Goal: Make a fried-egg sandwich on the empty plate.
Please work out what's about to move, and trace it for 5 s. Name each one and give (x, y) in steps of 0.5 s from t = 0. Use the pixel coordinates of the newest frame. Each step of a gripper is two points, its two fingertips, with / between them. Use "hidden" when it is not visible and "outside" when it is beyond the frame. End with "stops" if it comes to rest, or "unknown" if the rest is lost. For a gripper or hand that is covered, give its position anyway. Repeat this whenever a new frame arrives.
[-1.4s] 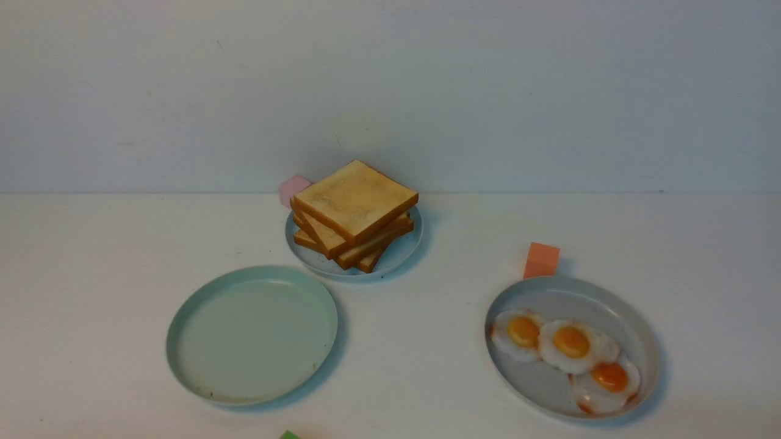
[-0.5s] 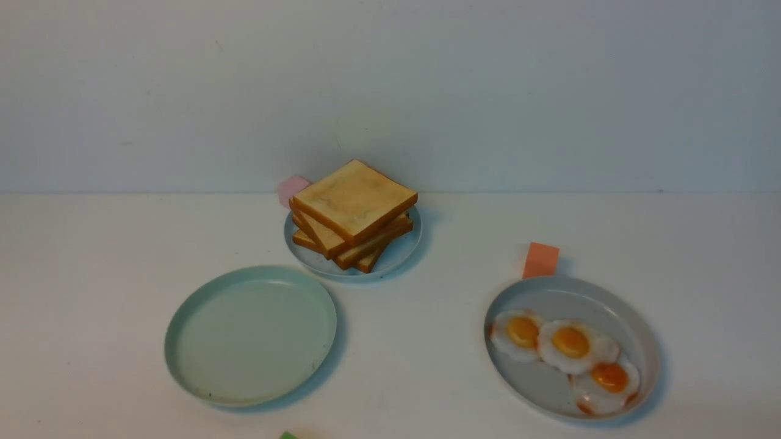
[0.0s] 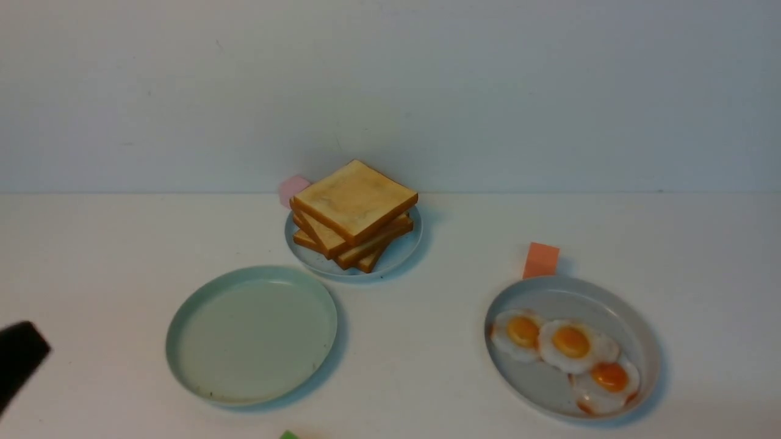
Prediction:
slice of toast: (355, 201) (355, 201) (355, 201) (355, 201) (356, 200) (356, 186) (334, 175) (267, 282) (262, 322) (259, 333) (259, 333)
robot's left gripper: (35, 342)/(35, 342) (241, 418)/(241, 418) (348, 287)/(348, 287) (380, 197)/(391, 203) (368, 217)/(390, 236) (374, 218)/(380, 223) (354, 149)/(357, 151) (269, 312)/(272, 315) (274, 344)/(276, 347) (254, 324)/(280, 356) (138, 217)/(138, 217)
robot's right gripper: outside outside outside outside (767, 425)/outside (761, 412)/(780, 386) (756, 396)/(776, 371) (755, 393)/(775, 367) (760, 410)/(779, 384) (752, 412)/(771, 386) (602, 359)/(622, 340)

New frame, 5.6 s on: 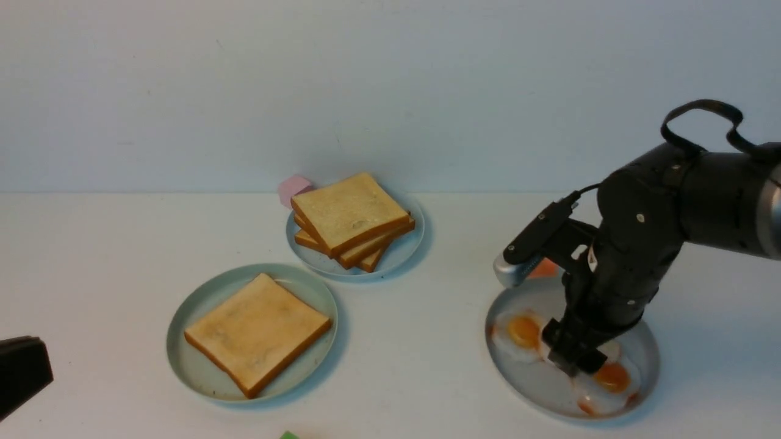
fried egg: (577, 345) (581, 346) (586, 338) (537, 309) (379, 295) (262, 320) (255, 329) (253, 334) stops
robot's left gripper: (44, 358)/(44, 358) (45, 355)/(45, 355) (47, 359)/(47, 359) (43, 361)/(43, 361) outside outside outside outside (166, 340)/(166, 340) (355, 248)/(356, 248) (343, 213)/(367, 231)
robot's right gripper: (566, 367)/(601, 320) (548, 377)/(576, 336) (555, 365)/(576, 334) (560, 337)/(584, 306) (299, 301)/(333, 264) (233, 335)/(266, 303) (223, 330)/(260, 297) (261, 293)/(302, 252) (457, 214)/(461, 210) (761, 322)/(763, 321) outside

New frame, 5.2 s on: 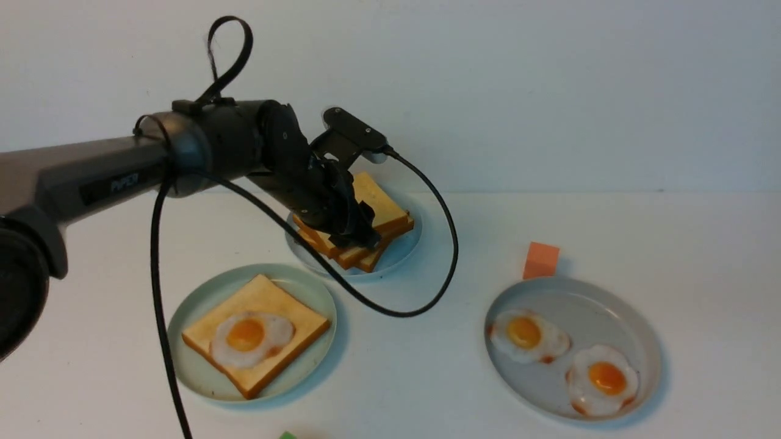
slice of toast: (351, 213) (350, 211) (344, 164) (276, 252) (255, 294) (254, 313) (254, 321) stops
robot's left gripper: (347, 222)/(370, 240) (346, 228)/(362, 244) (355, 191)/(356, 192) (265, 274)/(266, 275) (261, 327)/(262, 327) (254, 328)/(263, 337) (251, 299)/(274, 313) (72, 341)/(72, 341) outside outside outside

